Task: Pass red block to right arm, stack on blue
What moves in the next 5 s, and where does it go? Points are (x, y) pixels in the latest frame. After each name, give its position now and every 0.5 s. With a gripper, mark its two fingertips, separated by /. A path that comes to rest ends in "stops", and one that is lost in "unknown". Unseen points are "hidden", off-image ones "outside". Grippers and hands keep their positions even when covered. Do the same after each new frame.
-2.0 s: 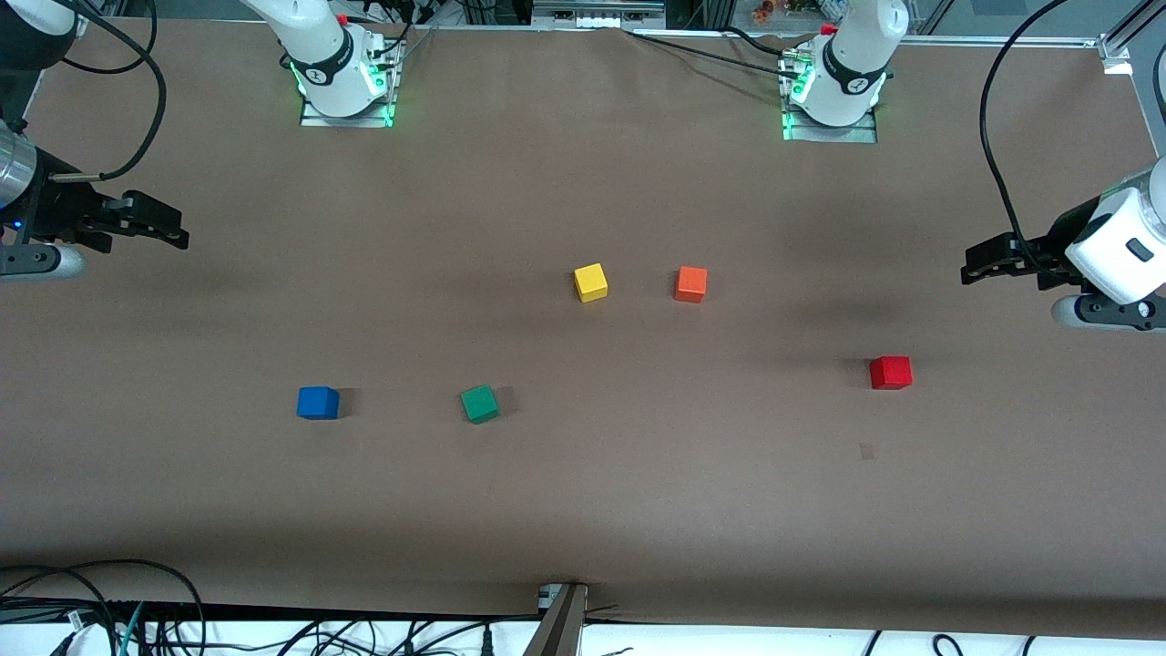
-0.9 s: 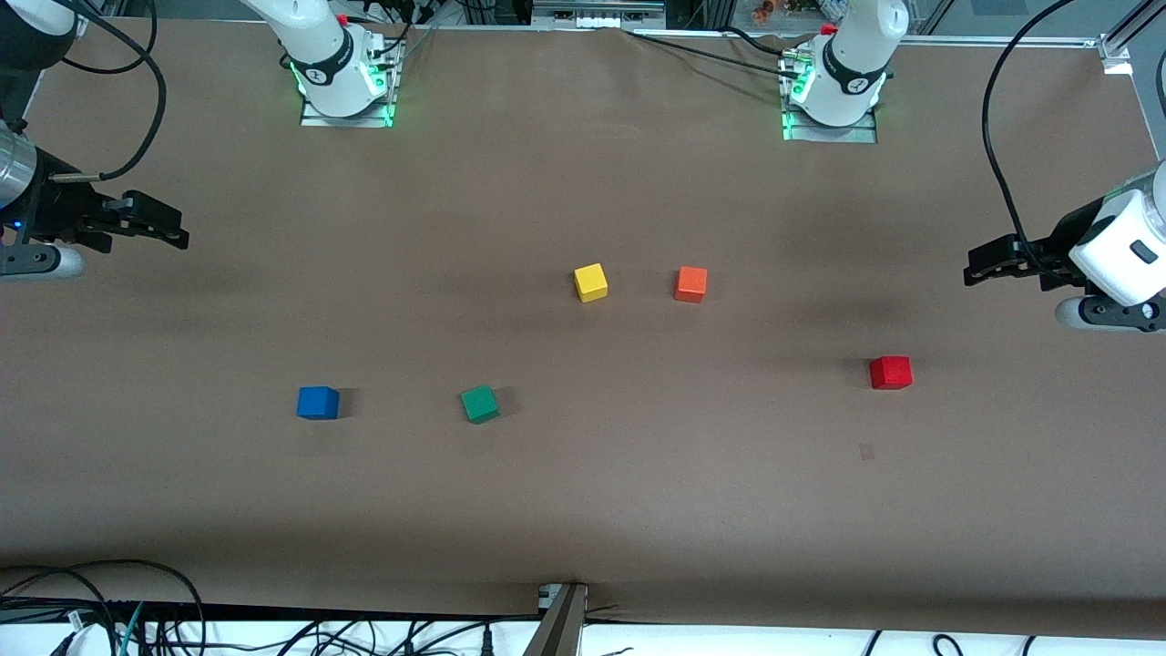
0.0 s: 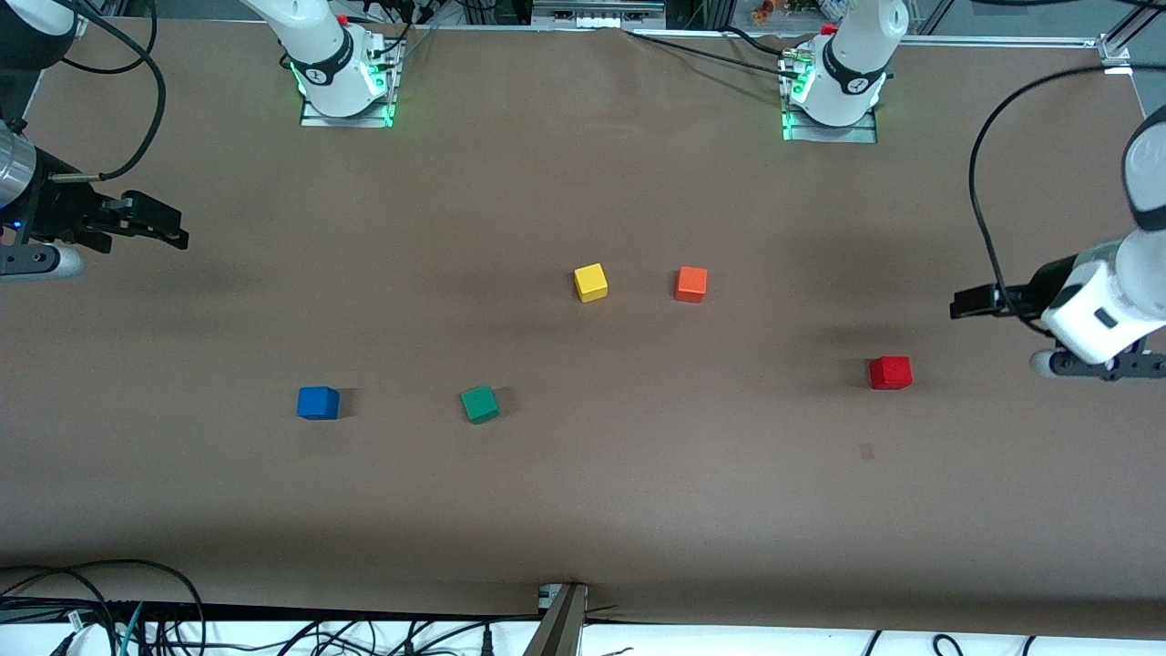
red block: (891, 372) (891, 372) (891, 372) (891, 372) (888, 372) (875, 374) (862, 376) (832, 375) (780, 371) (728, 366) (661, 358)
robot's left gripper: (954, 309)/(1019, 311) (914, 365)/(970, 367) (884, 371)/(934, 372) (871, 374)/(920, 376) (874, 378)/(911, 380) (886, 380)/(915, 381) (867, 382)/(899, 387) (822, 379)/(853, 387) (784, 371)/(815, 382) (718, 353)/(746, 374) (639, 345)/(665, 374)
robot's right gripper: (112, 246)/(182, 243) (112, 247)/(182, 243) (111, 247)/(181, 243) (111, 247)/(181, 243) (111, 247)/(181, 243) (111, 247)/(181, 243) (111, 247)/(181, 243) (117, 247)/(186, 243) (147, 252)/(210, 245) (177, 257)/(237, 249) (233, 252)/(277, 237)

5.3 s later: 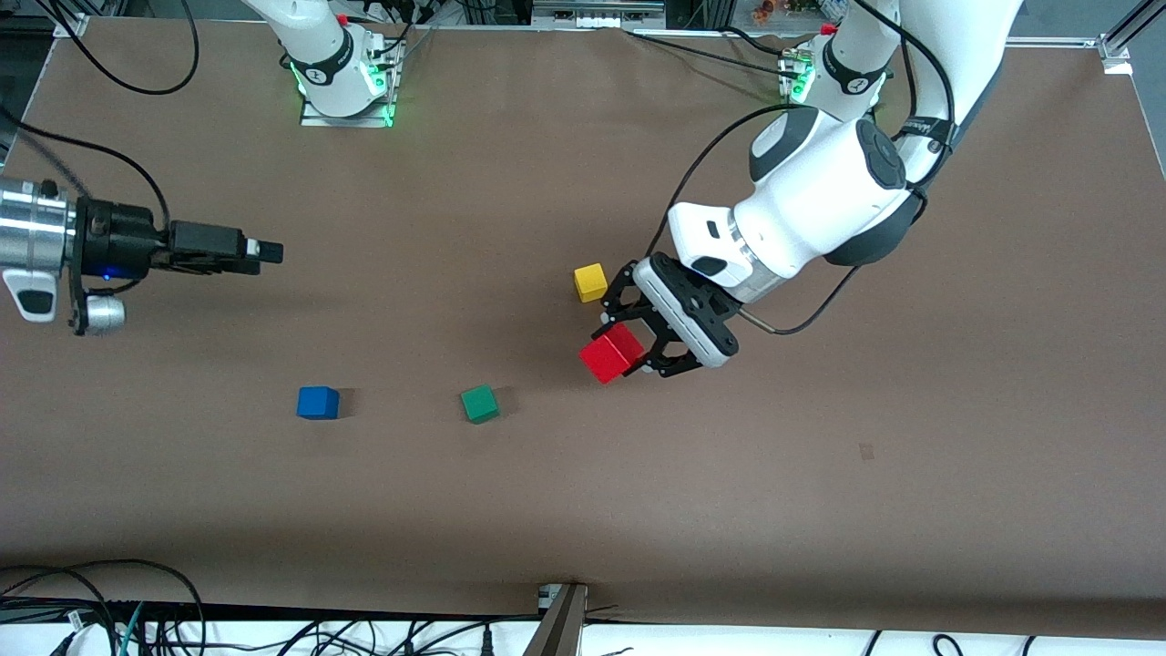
red block: (612, 352) (554, 343) (525, 352) (504, 357) (487, 364) (483, 370) (484, 372) stops
robot's left gripper: (597, 338)/(624, 370) (536, 324)/(564, 359) (507, 330)/(530, 367) (492, 339)/(514, 377) (475, 347)/(497, 385) (471, 353)/(493, 391) (469, 352)/(491, 390) (472, 357)/(494, 395) stops
robot's right gripper: (260, 266)/(282, 254) (306, 302)/(296, 306) (352, 344)/(338, 351) (421, 384)/(415, 390) (444, 394)/(439, 399) (453, 399)/(450, 399) (465, 404)/(457, 406) (473, 402)/(460, 403) (484, 401)/(458, 403) (482, 403)/(445, 408) (493, 394)/(456, 400)

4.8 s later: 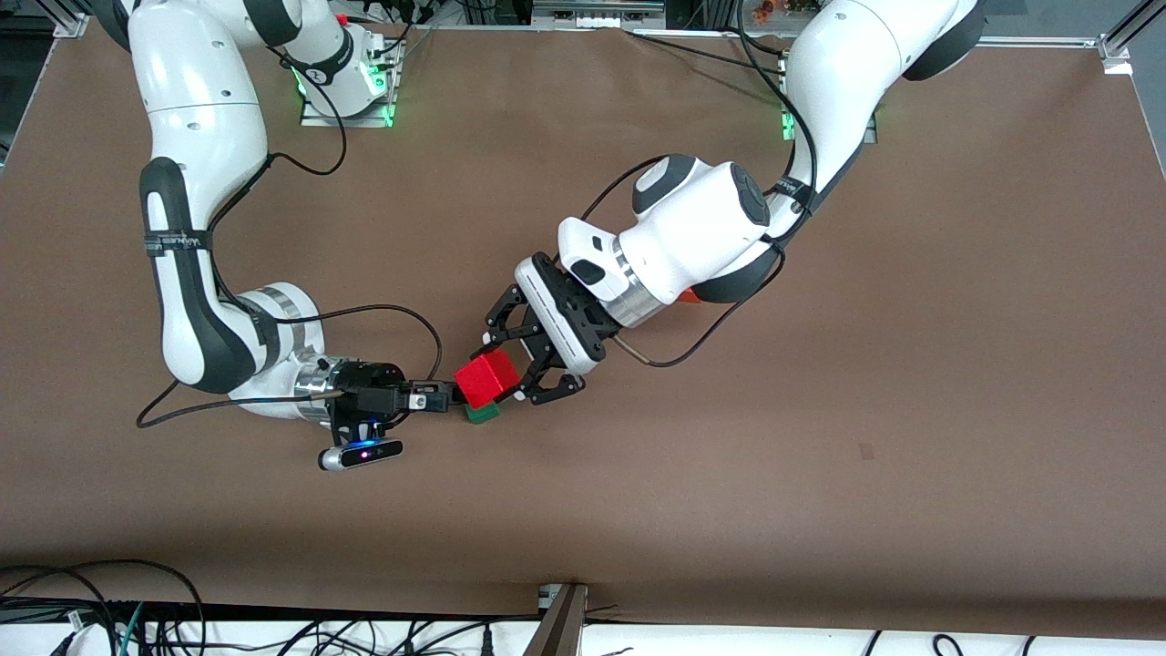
red block: (486, 379) (486, 381) (486, 383) (486, 385) (454, 395) (403, 402) (360, 399) (317, 397) (293, 394) stops
robot's left gripper: (475, 361)/(496, 398) (475, 364)/(496, 401) (475, 367)/(497, 404) (475, 367)/(497, 404) (471, 349)/(507, 410) (486, 354)/(522, 416) (571, 374)/(603, 433) (675, 388)/(691, 452) (753, 391)/(760, 455) (781, 387)/(787, 451) (828, 402)/(841, 464)
robot's right gripper: (489, 396)/(452, 401) (501, 391)/(466, 396) (502, 394)/(477, 397) (501, 394)/(479, 398) (461, 412)/(438, 416) (396, 413)/(385, 414) (333, 403)/(342, 401) (284, 405)/(311, 400) (272, 409)/(305, 403) stops

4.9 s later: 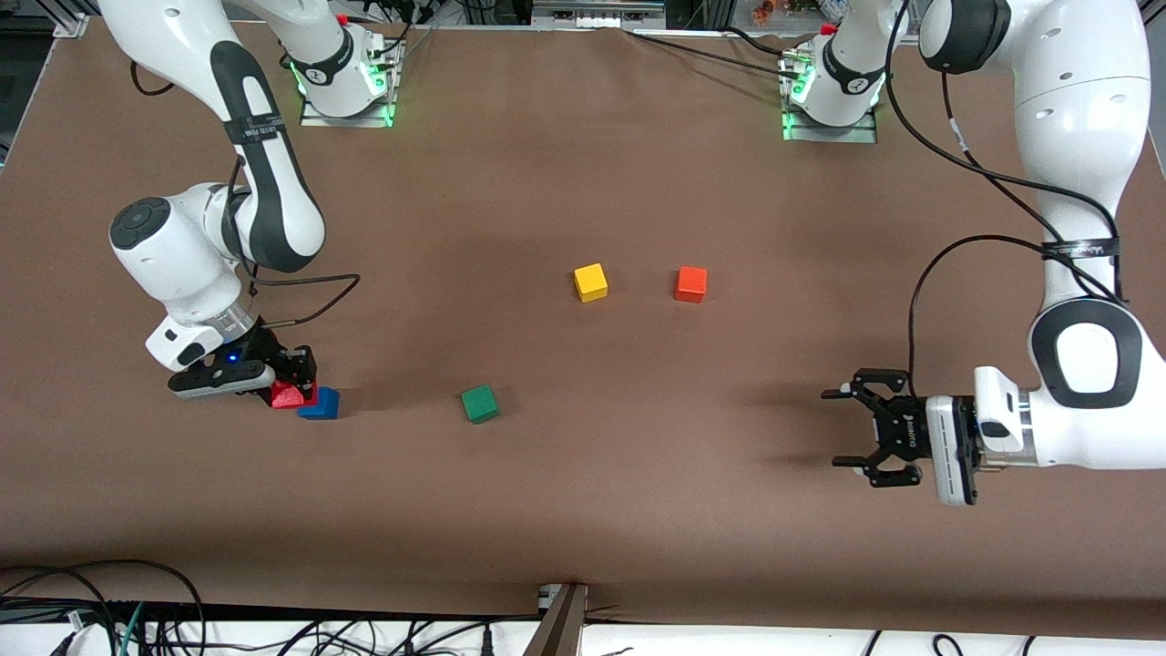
robot's left gripper: (822, 399)/(833, 460) (819, 456)/(852, 517) (887, 493)/(944, 554) (1030, 506)/(1119, 568) (1047, 475)/(1151, 532) (980, 427)/(1057, 440) (1014, 365)/(1082, 363) (991, 299)/(1060, 299) (968, 290)/(1035, 290) stops

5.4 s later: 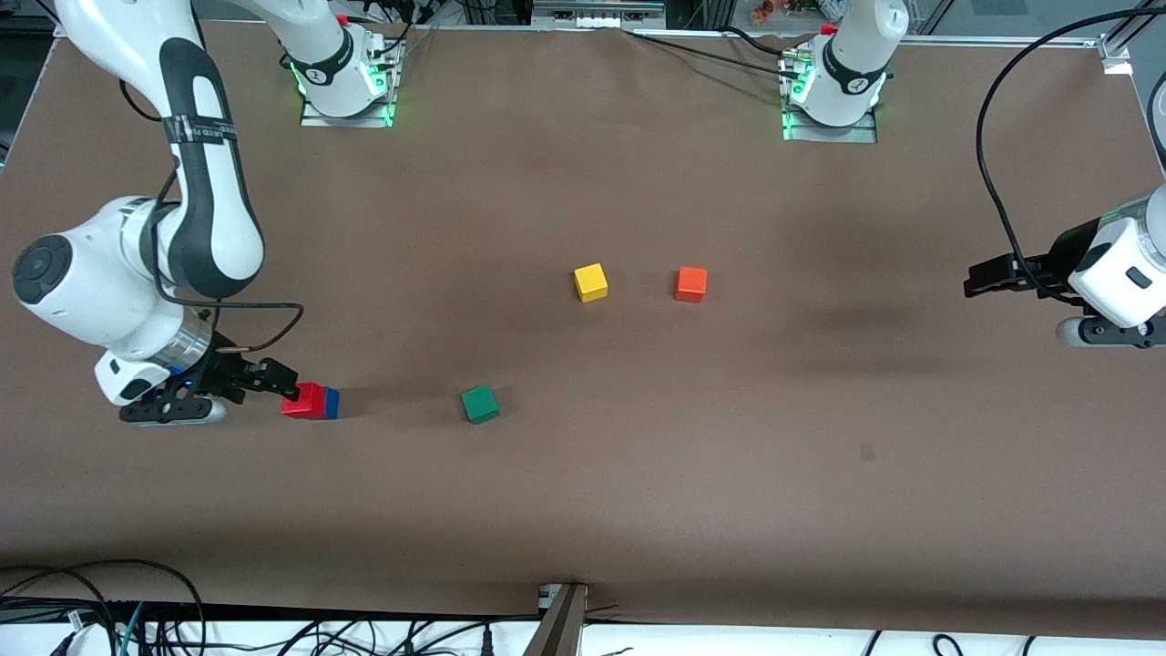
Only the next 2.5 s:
robot's right gripper: (241, 398)/(292, 396) (196, 362)/(255, 362) (92, 265)/(163, 267) (69, 208)/(146, 208) stops

